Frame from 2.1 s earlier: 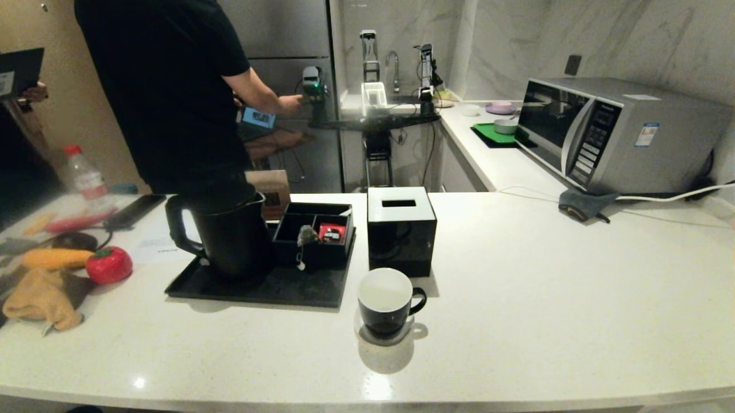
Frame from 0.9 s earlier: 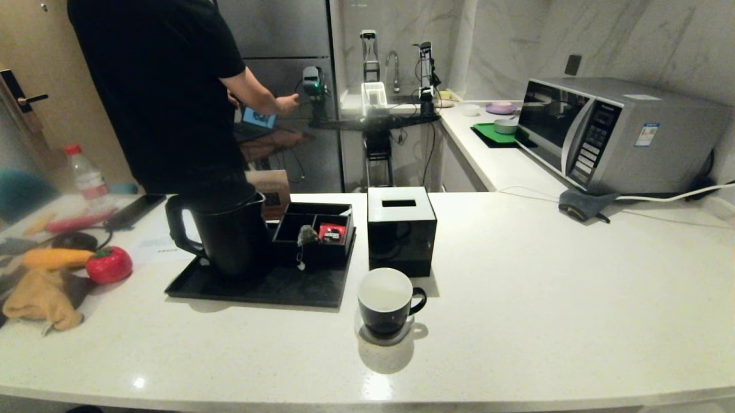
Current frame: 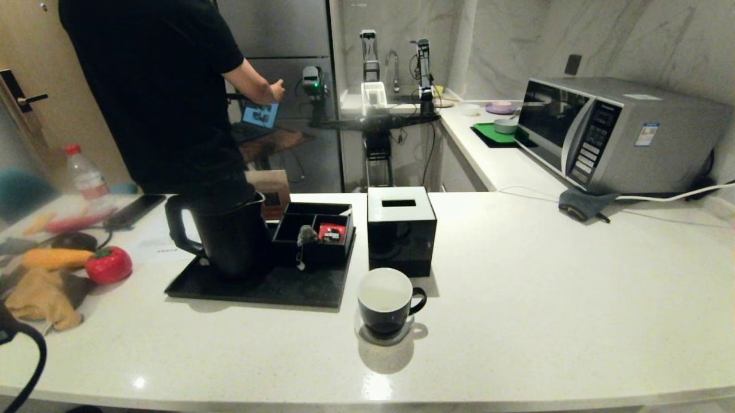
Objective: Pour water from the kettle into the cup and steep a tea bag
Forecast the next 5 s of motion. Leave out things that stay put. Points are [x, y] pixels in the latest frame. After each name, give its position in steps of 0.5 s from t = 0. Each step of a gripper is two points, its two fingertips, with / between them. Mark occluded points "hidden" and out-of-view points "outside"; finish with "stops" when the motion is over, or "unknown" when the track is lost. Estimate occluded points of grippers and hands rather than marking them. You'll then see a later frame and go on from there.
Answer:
robot's left gripper: outside [5, 246]/[7, 245] [52, 253]/[54, 253] [99, 261]/[101, 261] [122, 268]/[138, 267] [127, 251]/[165, 250] [135, 235]/[179, 236] [143, 231]/[188, 233] [146, 229]/[191, 231] [153, 221]/[197, 224] [157, 217]/[201, 220]

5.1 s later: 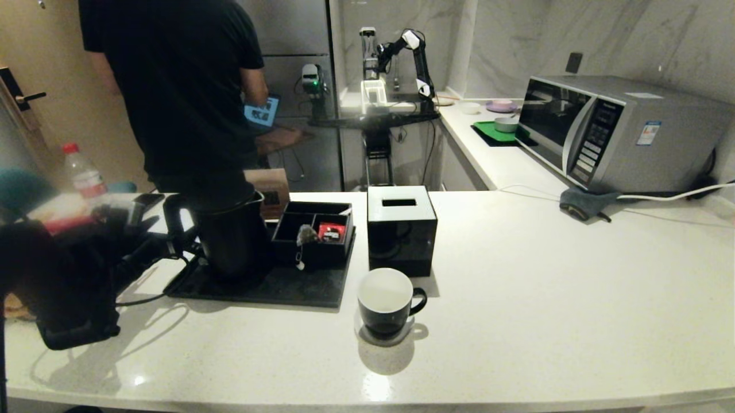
robot's left gripper: [158, 214]/[202, 217] [165, 205]/[207, 208] [170, 202]/[211, 206] [173, 197]/[214, 200] [169, 191]/[211, 194] [170, 191]/[211, 193] [179, 192]/[202, 193] [186, 194]/[196, 194] [186, 193]/[195, 193] [181, 190]/[191, 191] [179, 186]/[189, 187]

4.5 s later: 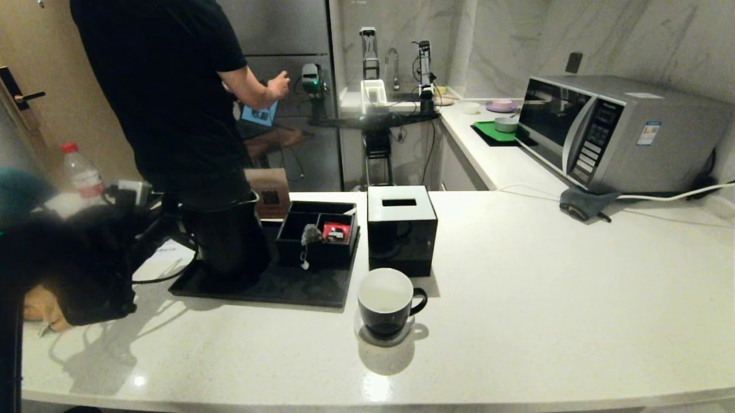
black electric kettle: [224, 234] [224, 233] [224, 231] [225, 228] [226, 224] [232, 218] [246, 233] [258, 247] [268, 256] [276, 260] [281, 257]
robot's left gripper: [181, 190]/[191, 191] [179, 186]/[189, 187] [176, 181]/[187, 182] [176, 178]/[187, 179] [177, 171]/[189, 172] [182, 161]/[194, 163] [201, 170]/[213, 172] [216, 182]/[228, 185] [232, 188]/[244, 193] [237, 189]/[249, 194] [239, 186]/[251, 192]

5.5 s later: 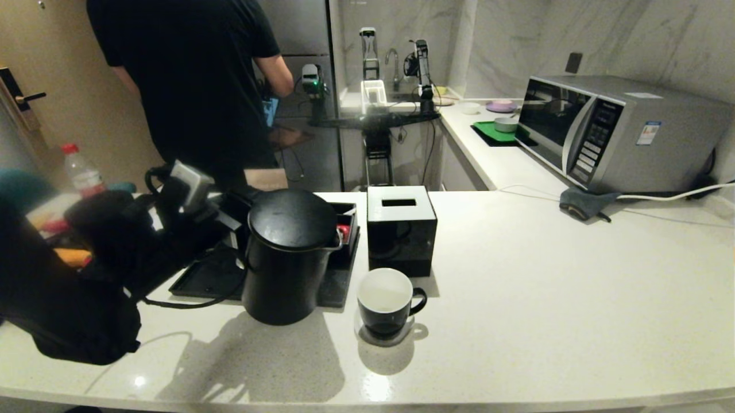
black electric kettle: [285, 254] [290, 250] [294, 248] [298, 247] [302, 247] [305, 247] [305, 245] [308, 242] [314, 240] stops
robot's left gripper: [246, 179]/[258, 185] [251, 172]/[263, 179] [260, 173]/[271, 180] [270, 172]/[281, 180] [274, 169]/[285, 178] [276, 173]/[287, 181] [281, 171]/[292, 181] [287, 167]/[297, 177] [297, 163]/[307, 173] [305, 164]/[314, 174] [306, 165]/[315, 176]

